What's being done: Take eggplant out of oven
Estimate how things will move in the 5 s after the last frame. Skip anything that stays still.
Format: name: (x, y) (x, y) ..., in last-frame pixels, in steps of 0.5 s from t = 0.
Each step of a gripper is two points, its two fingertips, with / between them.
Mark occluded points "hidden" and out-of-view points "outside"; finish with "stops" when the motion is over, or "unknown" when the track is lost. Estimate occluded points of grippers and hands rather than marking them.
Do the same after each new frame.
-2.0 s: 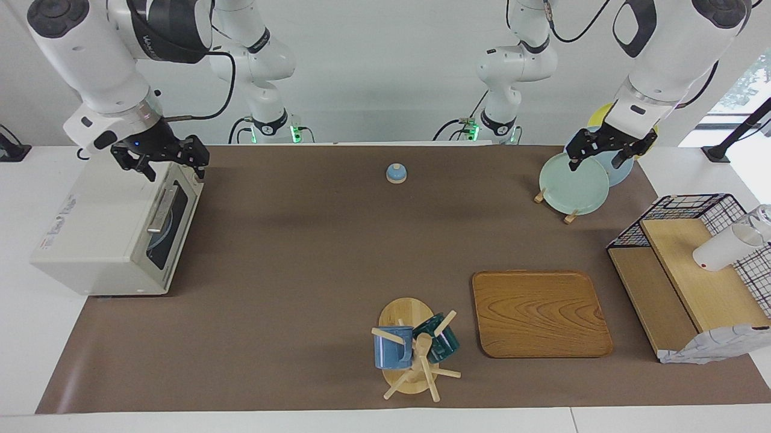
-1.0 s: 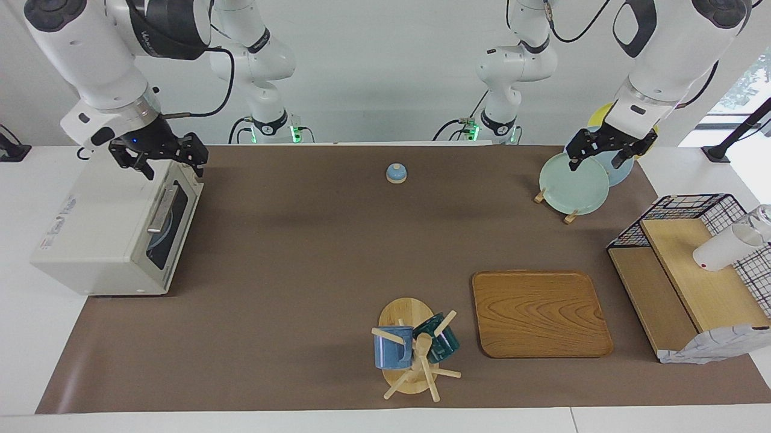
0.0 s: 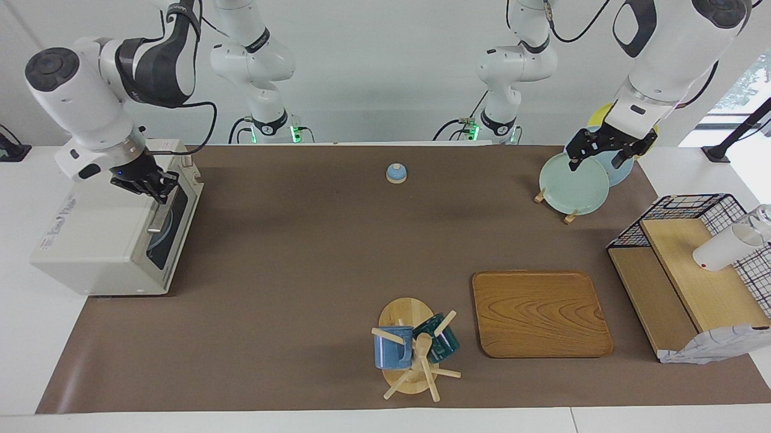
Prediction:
toaster oven door: (171, 227) (171, 227) (172, 227) (185, 231) (200, 235) (208, 241) stops
robot's right gripper: (162, 201)/(162, 201) (161, 207)/(161, 207) (163, 209)/(163, 209) (195, 217)/(196, 217) (229, 235)/(229, 235) (241, 245)/(241, 245) (253, 246)/(253, 246) (222, 235)/(237, 237) (191, 229)/(210, 231) (200, 234)/(212, 235) (198, 235)/(210, 236)

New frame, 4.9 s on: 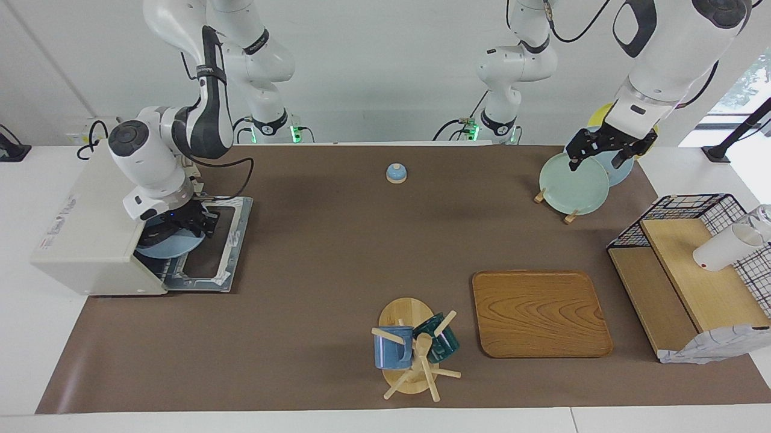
light blue plate: (170, 227) (170, 232) (196, 239) (276, 223) (355, 224) (393, 235) stops
dark purple eggplant: (163, 230) (161, 234) (189, 239) (265, 222) (343, 222) (382, 232) stops
robot's left gripper: (575, 167)/(614, 165) (575, 167)/(614, 165) (575, 167)/(614, 165) (575, 167)/(614, 165) (585, 168)/(623, 164) (591, 170)/(629, 166) (593, 172)/(632, 169) (578, 177)/(618, 175) (466, 201)/(504, 207) (385, 230)/(418, 238) (379, 235)/(410, 243)
robot's right gripper: (198, 235)/(210, 236) (203, 233)/(206, 233) (231, 227)/(232, 227) (310, 216)/(311, 216) (401, 213)/(402, 213) (425, 231)/(426, 231) (420, 229)/(429, 229) (344, 237)/(345, 237) (274, 247)/(274, 247) (249, 249)/(249, 249) (243, 249)/(243, 249)

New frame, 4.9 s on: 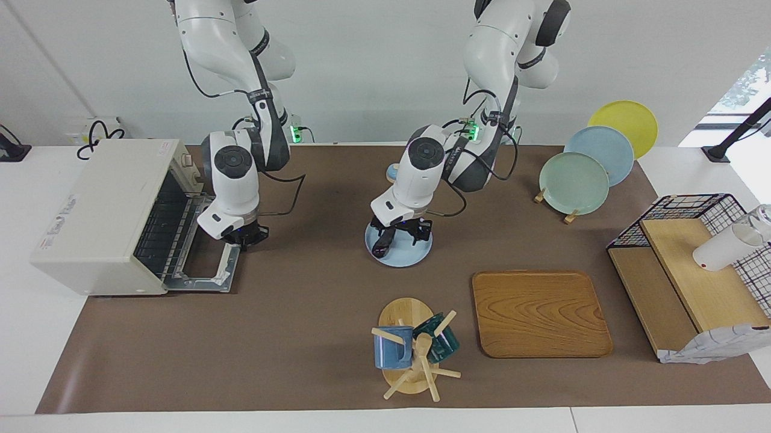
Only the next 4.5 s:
toaster oven door: (211, 243) (206, 241) (187, 233) (171, 227) stops
dark purple eggplant: (387, 233) (388, 234) (395, 239) (410, 244) (483, 258) (536, 290) (552, 313) stops
robot's left gripper: (380, 235)/(411, 243) (379, 235)/(409, 243) (388, 241)/(400, 244) (401, 243)/(412, 245) (466, 254)/(479, 255) (537, 301)/(549, 301) (546, 315)/(558, 315) (548, 312)/(582, 311) (583, 242)/(623, 241) (584, 171)/(623, 170)
robot's right gripper: (243, 249)/(244, 249) (242, 247)/(242, 247) (198, 227)/(199, 227) (170, 214)/(170, 214) (163, 179)/(164, 179) (175, 179)/(177, 179) (158, 175)/(193, 174) (150, 171)/(195, 170) stops

